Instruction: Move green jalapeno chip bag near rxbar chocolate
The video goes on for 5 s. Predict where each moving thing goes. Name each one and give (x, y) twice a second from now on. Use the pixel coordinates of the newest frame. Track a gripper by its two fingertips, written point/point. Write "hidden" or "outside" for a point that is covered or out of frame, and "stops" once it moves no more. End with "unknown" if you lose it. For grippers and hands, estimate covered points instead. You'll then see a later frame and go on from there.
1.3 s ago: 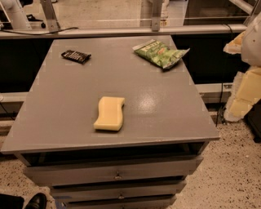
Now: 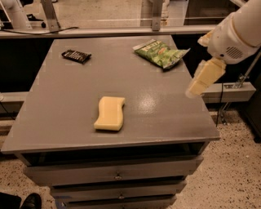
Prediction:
green jalapeno chip bag: (160, 54) (160, 54) (160, 54) (160, 54) (160, 54) (158, 53) (156, 51) (148, 46) (136, 39) (125, 38) (119, 40)
robot gripper with yellow fingers: (189, 94)/(199, 42) (174, 79)/(190, 35) (164, 67)/(184, 33) (160, 65)/(177, 39) (158, 65)/(173, 44) (160, 61)/(167, 50) (161, 56)/(164, 51) (154, 48)/(157, 43) (143, 40)/(146, 36) (133, 39)/(135, 35) (126, 40)/(129, 36)

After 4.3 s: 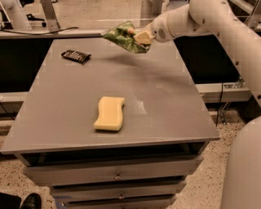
green jalapeno chip bag: (127, 38) (121, 39) (120, 38) (109, 35) (101, 35) (96, 39) (93, 42) (91, 44) (90, 46) stops
robot gripper with yellow fingers: (135, 38)/(137, 34) (128, 39)/(131, 35) (127, 38)/(130, 34) (115, 35)/(118, 31) (106, 34)/(108, 31) (101, 38)/(103, 34) (97, 41)/(100, 37) (95, 42)/(97, 38) (88, 47)/(96, 37) (86, 51)/(98, 36) (95, 51)/(107, 37)

